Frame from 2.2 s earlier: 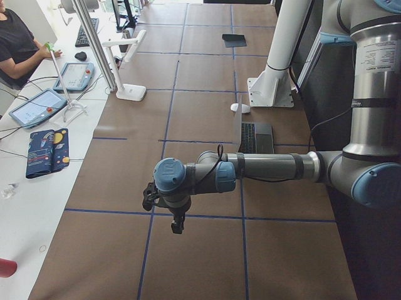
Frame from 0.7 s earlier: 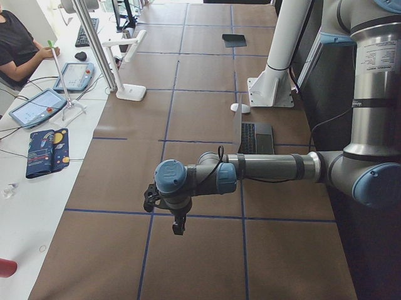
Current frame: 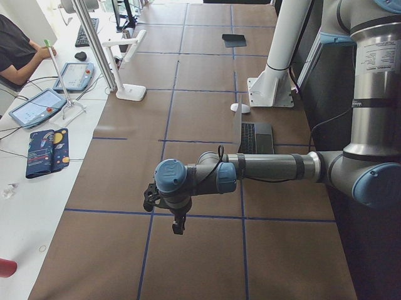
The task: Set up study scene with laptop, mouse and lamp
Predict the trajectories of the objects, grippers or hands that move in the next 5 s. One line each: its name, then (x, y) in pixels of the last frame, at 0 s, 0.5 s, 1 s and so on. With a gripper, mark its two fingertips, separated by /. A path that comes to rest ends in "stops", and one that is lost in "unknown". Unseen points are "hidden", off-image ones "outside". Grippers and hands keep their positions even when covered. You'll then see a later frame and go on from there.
robot's left gripper: (182, 228)/(187, 204) (180, 223)/(185, 200) (184, 199)/(187, 176) (202, 166)/(199, 145) (215, 147)/(205, 130) (232, 128)/(217, 116) (236, 121)/(218, 113) (240, 117)/(222, 112) (243, 118)/(225, 114) (247, 120)/(228, 118) (252, 121)/(234, 119)

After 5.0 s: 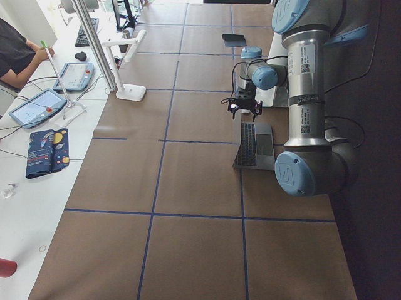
grey open laptop: (251, 142) (251, 143) (251, 143) (246, 144) (229, 145) (211, 136) (192, 122) (179, 108) (181, 95) (184, 91) (184, 90)
robot's left gripper: (252, 121)/(234, 119) (247, 123)/(235, 122) (240, 122)/(239, 122) (235, 120)/(234, 120) (222, 116)/(221, 116) (191, 108)/(190, 108) (172, 96)/(171, 96) (164, 77)/(163, 76) (167, 68)/(166, 68) stops

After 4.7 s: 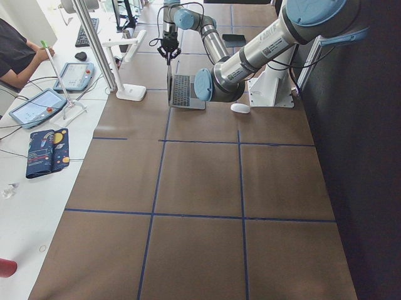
robot's left gripper: (169, 65)/(168, 65) (169, 66)/(168, 66) (175, 66)/(161, 64) (180, 71)/(165, 66) (191, 74)/(178, 66) (201, 80)/(191, 69) (206, 84)/(197, 74) (212, 87)/(204, 76) (217, 92)/(210, 82) stops
robot's right gripper: outside outside outside outside outside outside (201, 3)/outside (207, 17)/(209, 13) (216, 32)/(218, 27) (223, 33)/(224, 28) (228, 37)/(228, 32)

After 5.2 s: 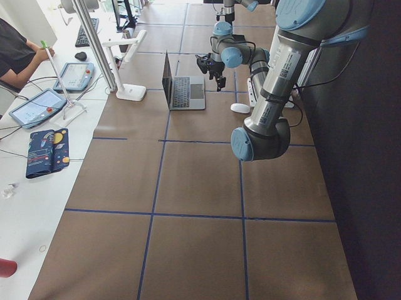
black mouse pad: (234, 41) (234, 41) (234, 41) (233, 41) (229, 42) (221, 43) (213, 49) (204, 56) (196, 64) stops
robot's right gripper: (231, 38)/(230, 33) (234, 38)/(233, 32) (234, 38)/(234, 33) (234, 37)/(234, 37) (232, 37)/(232, 37) (223, 40)/(223, 40) (216, 45)/(216, 45) (205, 56)/(205, 56) (197, 61)/(197, 61) (195, 61)/(195, 61) (194, 60)/(194, 59)

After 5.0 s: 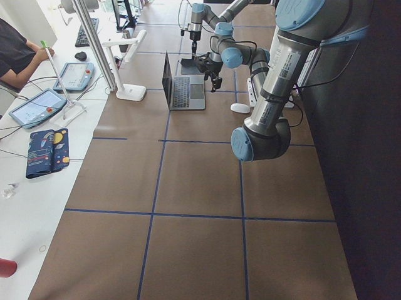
white computer mouse: (240, 108) (240, 108) (240, 108) (240, 108) (240, 108) (240, 108) (240, 108) (240, 108) (240, 108) (238, 106) (229, 97)
robot's left gripper: (213, 92)/(206, 81) (225, 95)/(219, 84) (233, 104)/(231, 93) (243, 110)/(242, 99) (245, 111)/(244, 100) (244, 111)/(243, 100) (243, 112)/(242, 102) (241, 113)/(240, 102) (240, 113)/(239, 103) (239, 112)/(238, 104) (235, 108)/(234, 101)
robot's right gripper: (194, 60)/(193, 58) (188, 51)/(189, 47) (184, 41)/(186, 37) (184, 31)/(185, 25) (184, 27)/(185, 21) stops

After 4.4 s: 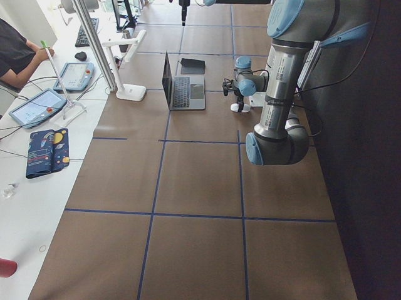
white computer mouse: (240, 108) (231, 99) (222, 90) (210, 76) (201, 67) (196, 64) (190, 61) (190, 64) (191, 67) stops
robot's left gripper: (239, 112)/(238, 103) (237, 110)/(236, 103) (224, 97)/(224, 89) (211, 80)/(211, 72) (199, 66)/(198, 59) (192, 63)/(192, 56) (190, 65)/(190, 58) (191, 68)/(191, 61) (192, 69)/(191, 59) (192, 67)/(191, 56) (198, 73)/(197, 62)
robot's right gripper: (184, 27)/(185, 21) (184, 27)/(185, 21) (184, 26)/(185, 20) (188, 20)/(188, 14) (195, 11)/(194, 6) (199, 8)/(198, 3) stops

